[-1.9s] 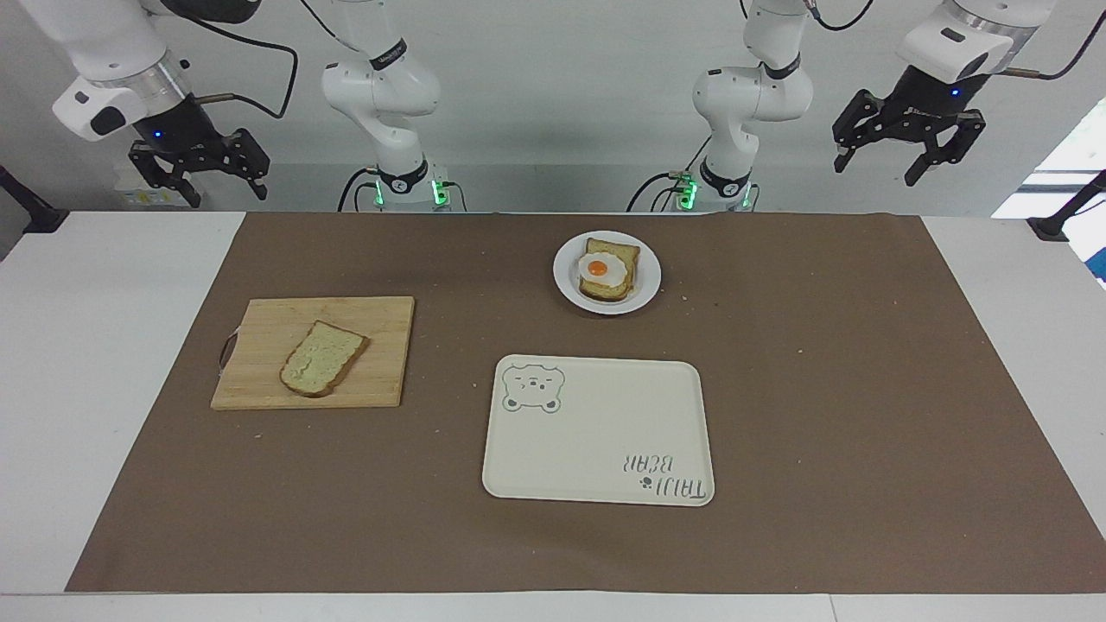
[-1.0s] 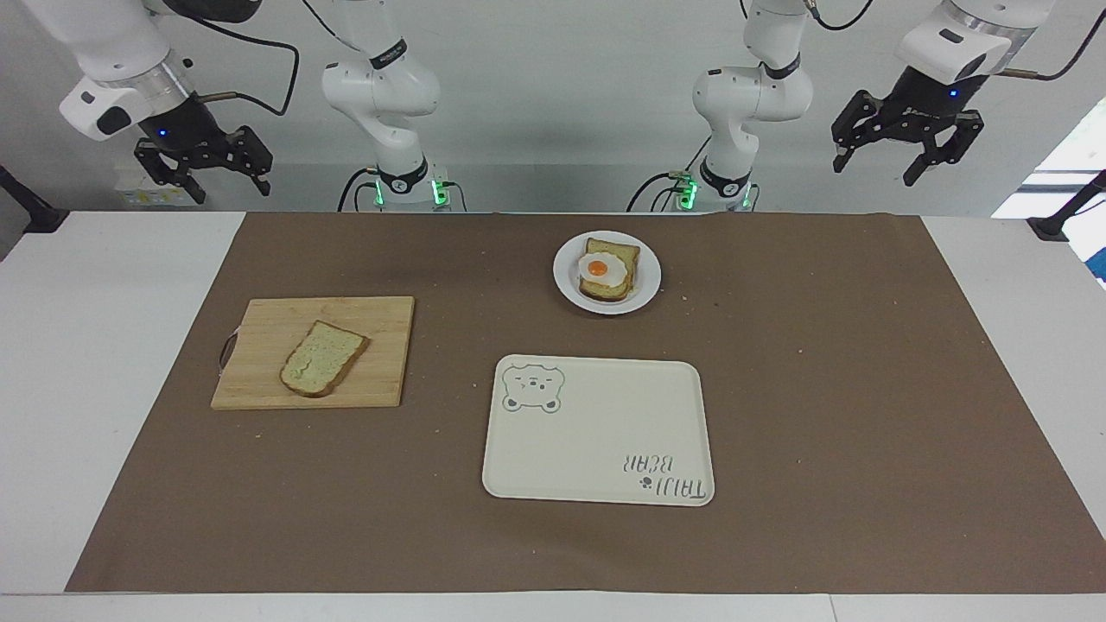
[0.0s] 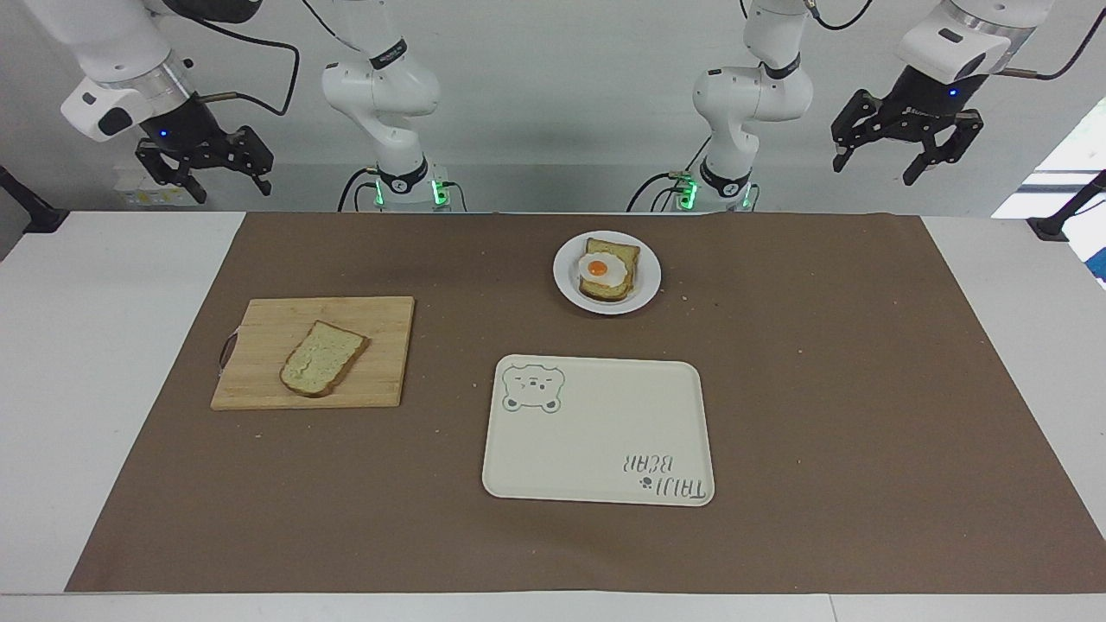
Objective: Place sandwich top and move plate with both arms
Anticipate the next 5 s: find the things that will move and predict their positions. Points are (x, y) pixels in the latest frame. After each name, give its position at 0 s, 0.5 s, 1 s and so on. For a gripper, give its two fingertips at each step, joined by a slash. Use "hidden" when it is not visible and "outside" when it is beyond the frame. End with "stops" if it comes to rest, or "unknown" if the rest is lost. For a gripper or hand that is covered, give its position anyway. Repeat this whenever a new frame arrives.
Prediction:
robot's right gripper: (204, 198)/(265, 191) (208, 194)/(268, 187) (216, 220)/(278, 213) (238, 256)/(297, 249) (242, 297)/(301, 290) (279, 333)/(335, 323) (280, 365)/(333, 352) (264, 364)/(315, 353) (278, 361)/(325, 351) (273, 358)/(318, 348) (294, 357)/(317, 351)

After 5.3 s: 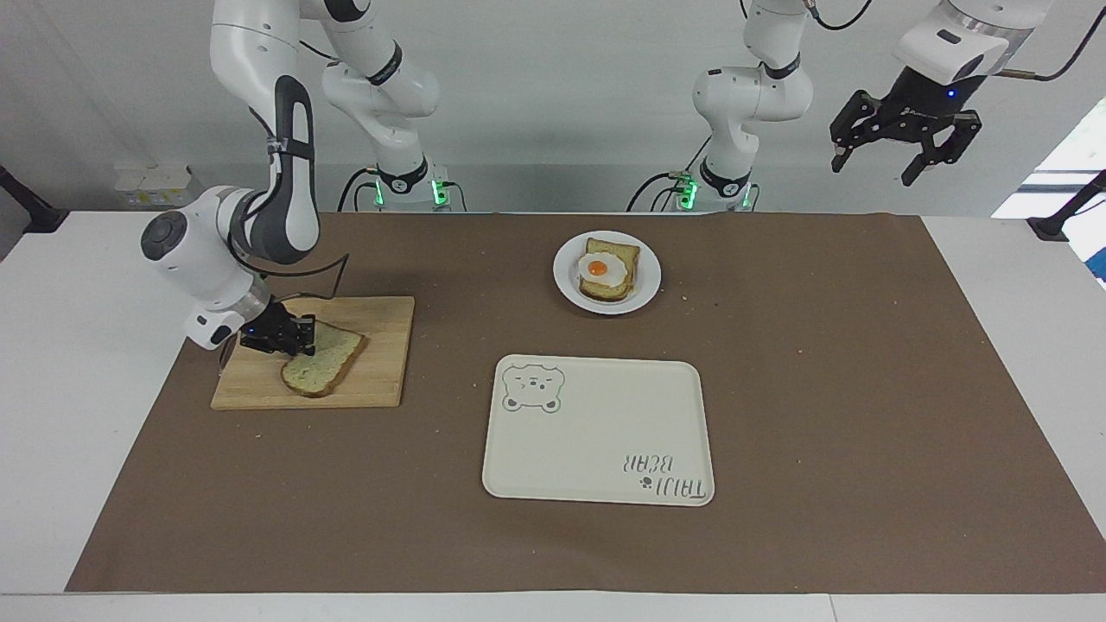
plain bread slice: (323, 358) (323, 358) (323, 353) (327, 332) (344, 304) (370, 268) (420, 250) (484, 252) (538, 261) (580, 267) (612, 273)
robot's right gripper: (299, 355)/(306, 353) (300, 354)/(304, 353) (294, 346)/(299, 345) (302, 328)/(307, 327) (316, 298)/(321, 296) (341, 266)/(346, 264) (392, 245)/(397, 243) (449, 245)/(454, 244) (534, 254)/(539, 254) (583, 262)/(588, 261) (593, 259)/(598, 259)

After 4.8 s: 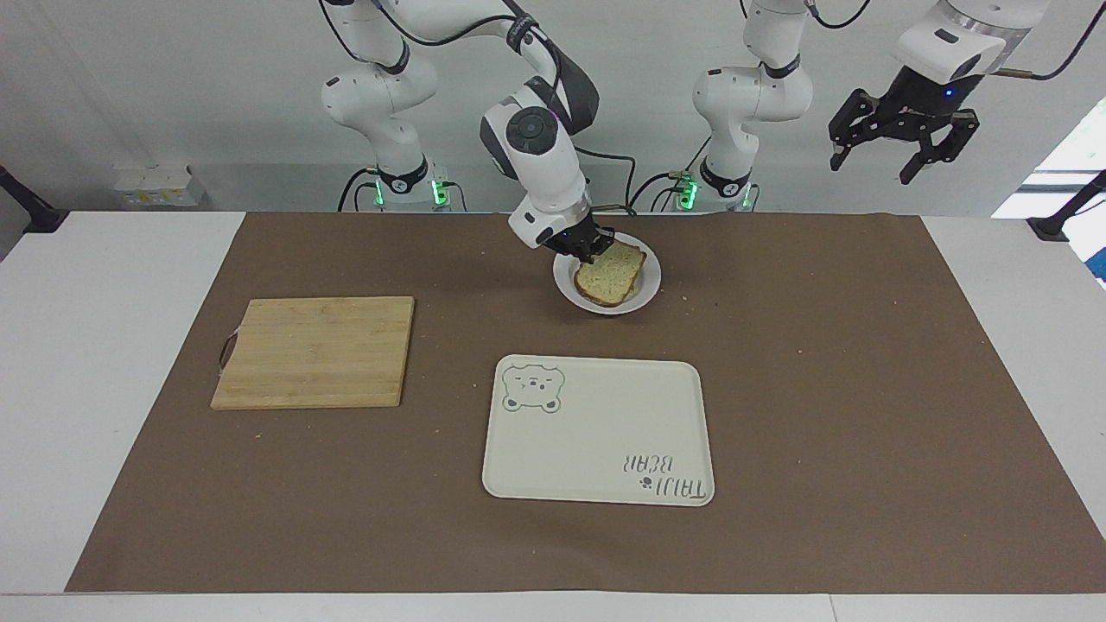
robot's left gripper: (838, 165)/(903, 177) (838, 165)/(903, 177) (842, 165)/(907, 176) (833, 165)/(895, 176) (785, 191)/(838, 206) (719, 223)/(757, 245) (686, 244)/(707, 269) (669, 264)/(682, 286) (653, 277)/(661, 294) (645, 274)/(651, 284) (646, 277)/(646, 277)
robot's right gripper: (590, 260)/(594, 260) (589, 261)/(594, 261) (581, 260)/(604, 261) (552, 250)/(598, 252) (505, 255)/(553, 258) (405, 237)/(457, 241) (333, 226)/(391, 232) (309, 224)/(373, 225) (308, 223)/(371, 225) (280, 219)/(341, 224) (282, 216)/(343, 220)

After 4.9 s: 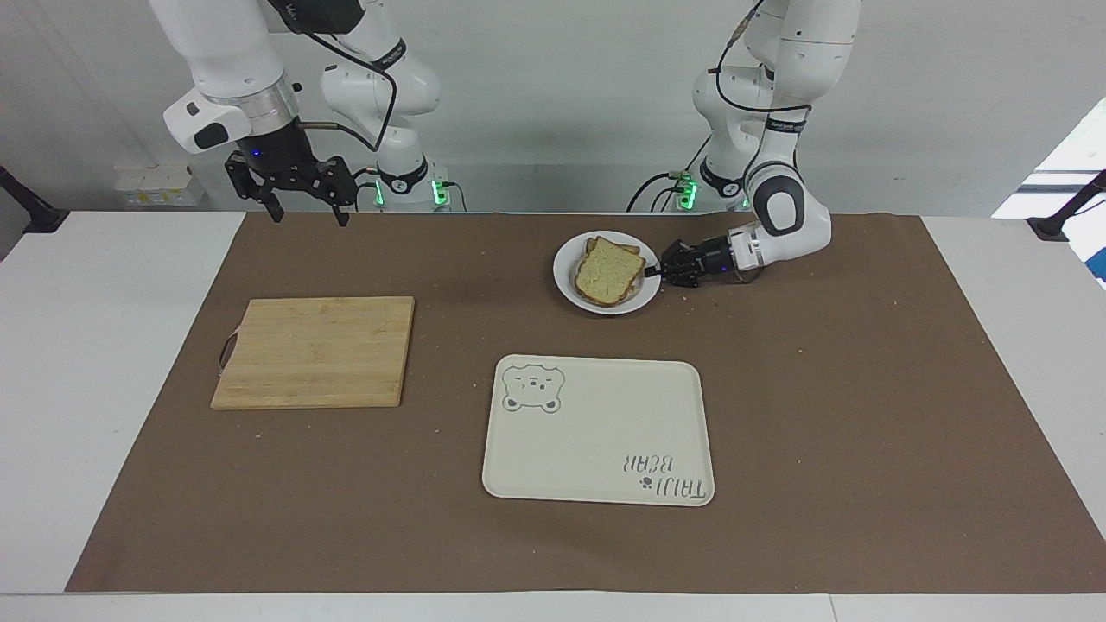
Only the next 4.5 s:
plain bread slice: (608, 273) (607, 267) (615, 269) (632, 338) (617, 404) (607, 423) stops
round white plate: (607, 273) (603, 268) (611, 271) (627, 339) (613, 402) (606, 421) stops
toast with fried egg: (608, 270) (605, 265) (611, 269) (627, 336) (613, 398) (606, 417) stops
robot's left gripper: (646, 276)/(647, 279) (643, 274)/(643, 274) (661, 287)/(661, 288) (679, 337)/(679, 338) (652, 399)/(653, 400) (651, 407)/(657, 412) (715, 381)/(746, 403) (811, 317)/(868, 340) (882, 237)/(953, 253) (885, 172)/(955, 184)

